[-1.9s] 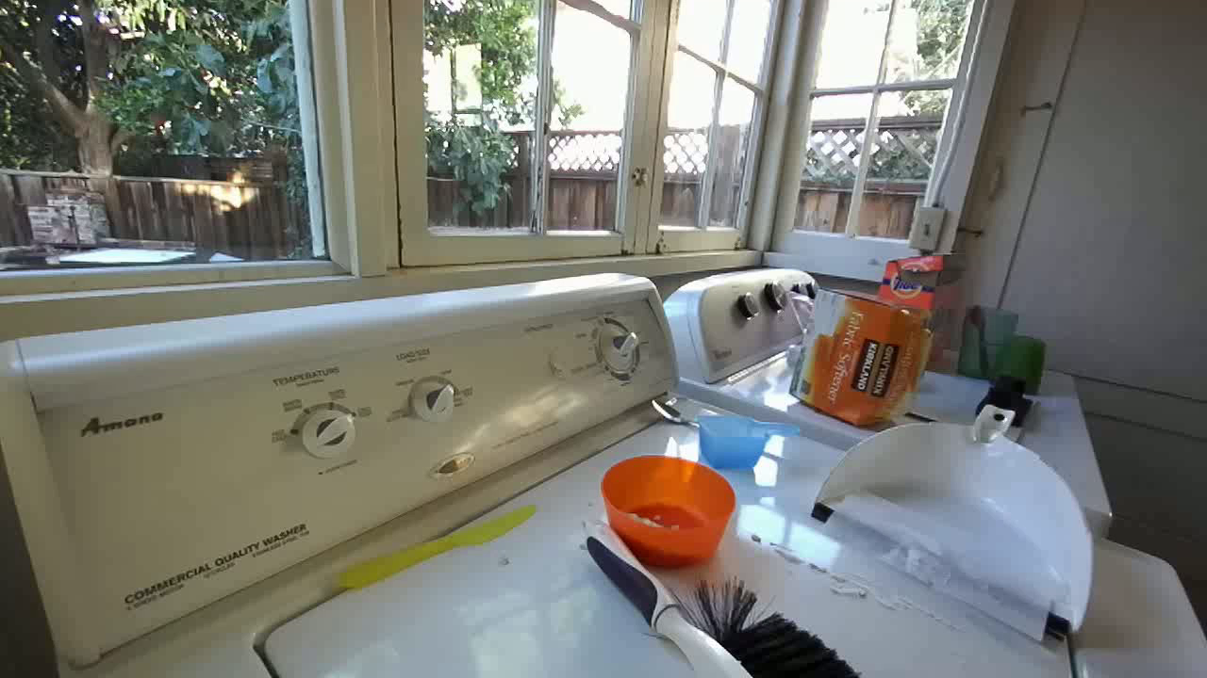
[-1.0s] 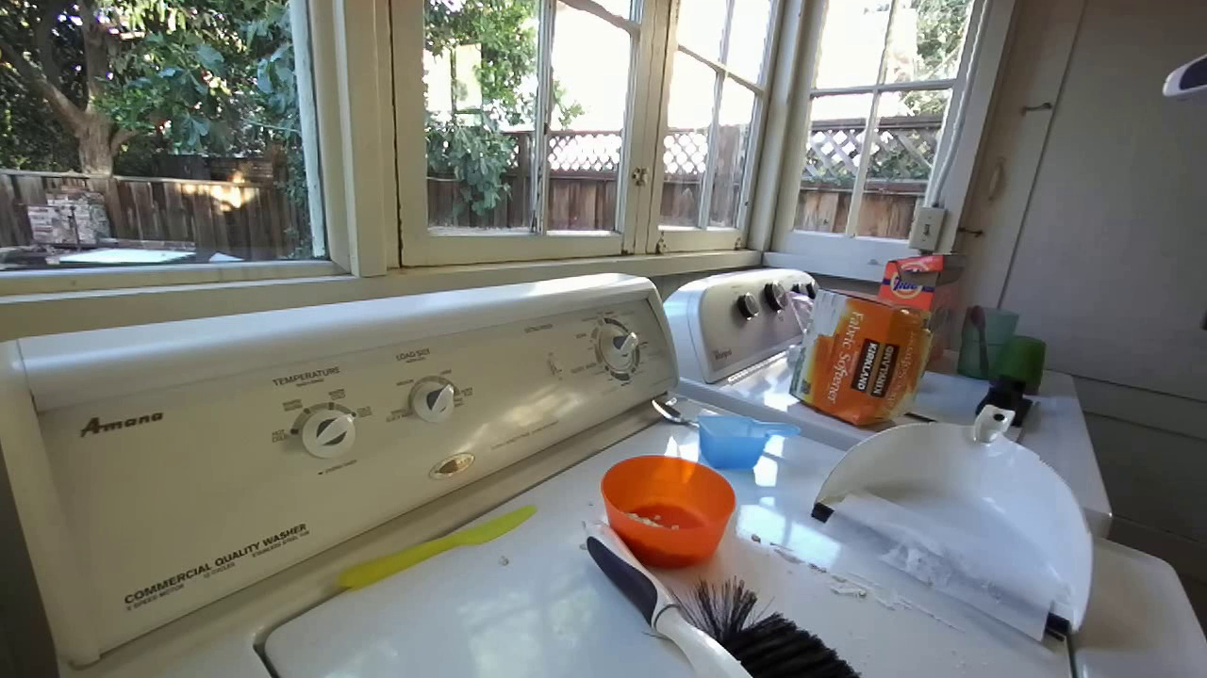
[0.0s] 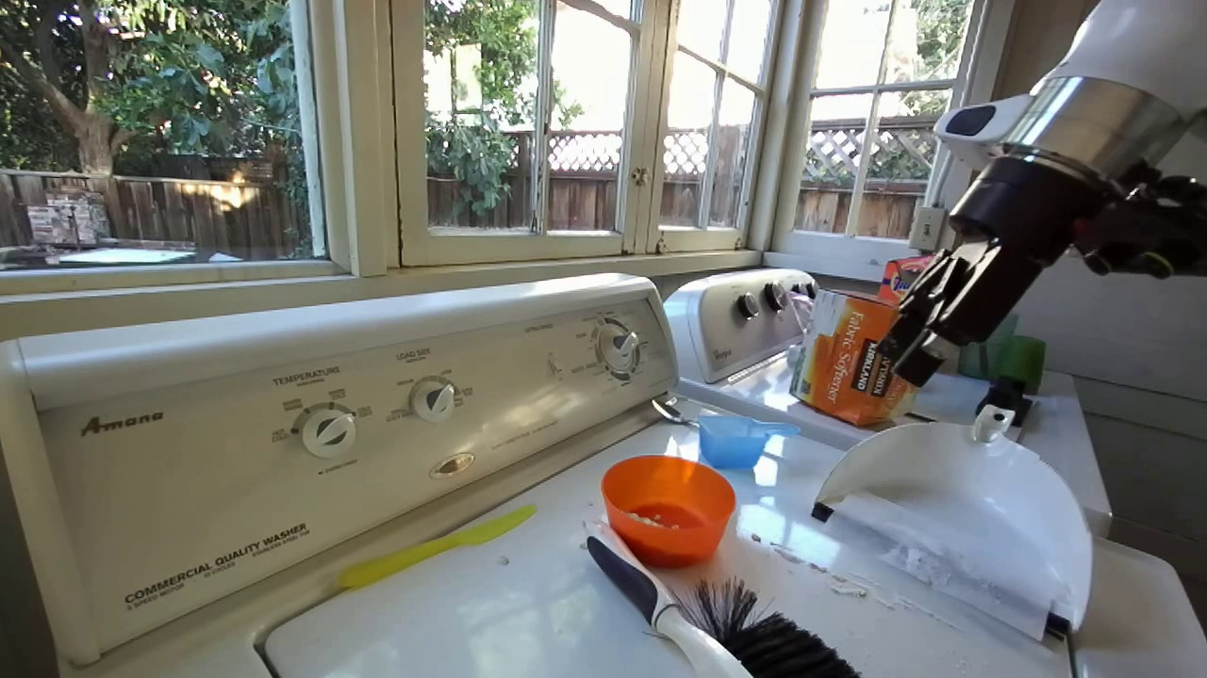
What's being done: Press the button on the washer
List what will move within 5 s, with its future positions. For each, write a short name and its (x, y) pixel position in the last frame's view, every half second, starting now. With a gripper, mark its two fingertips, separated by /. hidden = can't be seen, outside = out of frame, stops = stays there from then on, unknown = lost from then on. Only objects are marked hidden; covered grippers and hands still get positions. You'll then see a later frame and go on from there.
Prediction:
gripper: (884, 358)/(906, 382) (794, 350)/(794, 368) (726, 352)/(717, 370) (679, 349)/(661, 365) (685, 355)/(661, 369) (681, 360)/(643, 372) (653, 363)/(609, 374) (622, 362)/(581, 372) (582, 363)/(566, 366) (564, 368)/(564, 368) (564, 369)/(564, 369)

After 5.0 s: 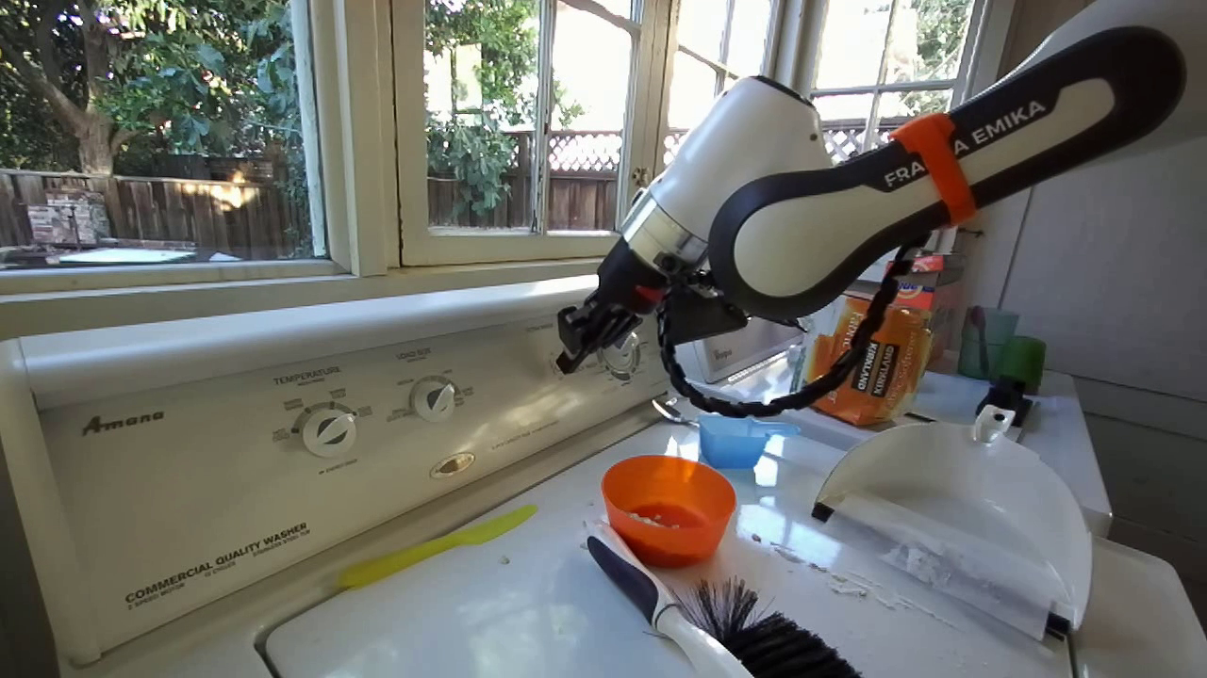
gripper: (564, 369)/(564, 369) (569, 365)/(569, 365) (571, 374)/(570, 374) (567, 376)/(566, 376) (566, 376)/(566, 376) (566, 376)/(566, 376) (549, 342)/(548, 342) (555, 344)/(555, 344) (567, 353)/(567, 354) (574, 365)/(574, 365) (577, 377)/(576, 377)

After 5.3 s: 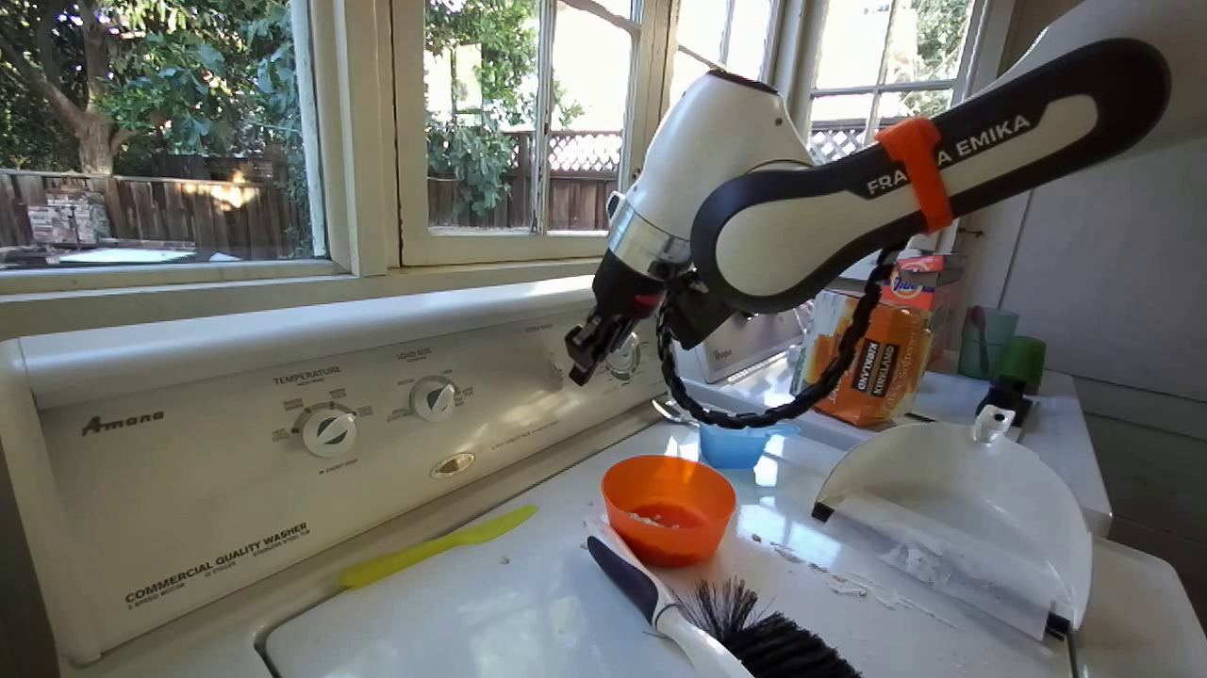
gripper: (579, 380)/(578, 380) (576, 374)/(576, 374) (576, 373)/(576, 374) (574, 370)/(574, 370) (573, 376)/(573, 376) (571, 375)/(571, 375) (564, 364)/(564, 364) (565, 373)/(565, 373) (567, 376)/(566, 376) (565, 371)/(564, 372) (573, 340)/(572, 340)

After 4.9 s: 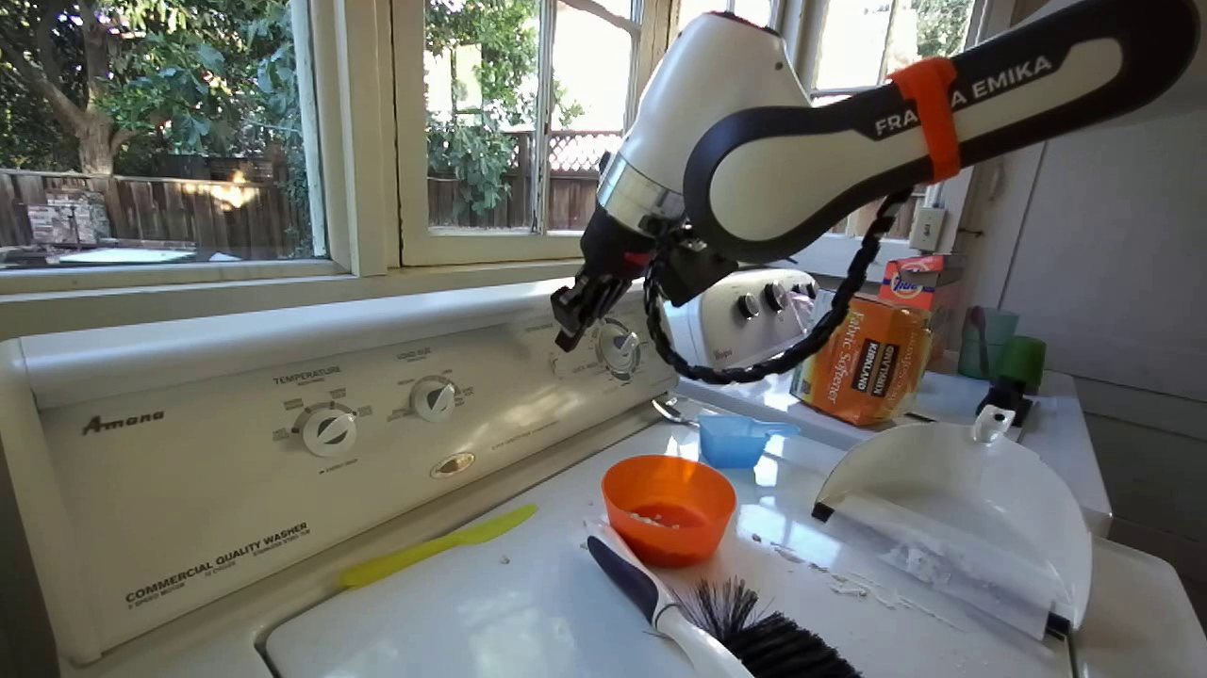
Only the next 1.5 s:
gripper: (565, 347)/(565, 347) (600, 336)/(600, 337) (641, 329)/(631, 335) (689, 311)/(649, 326)

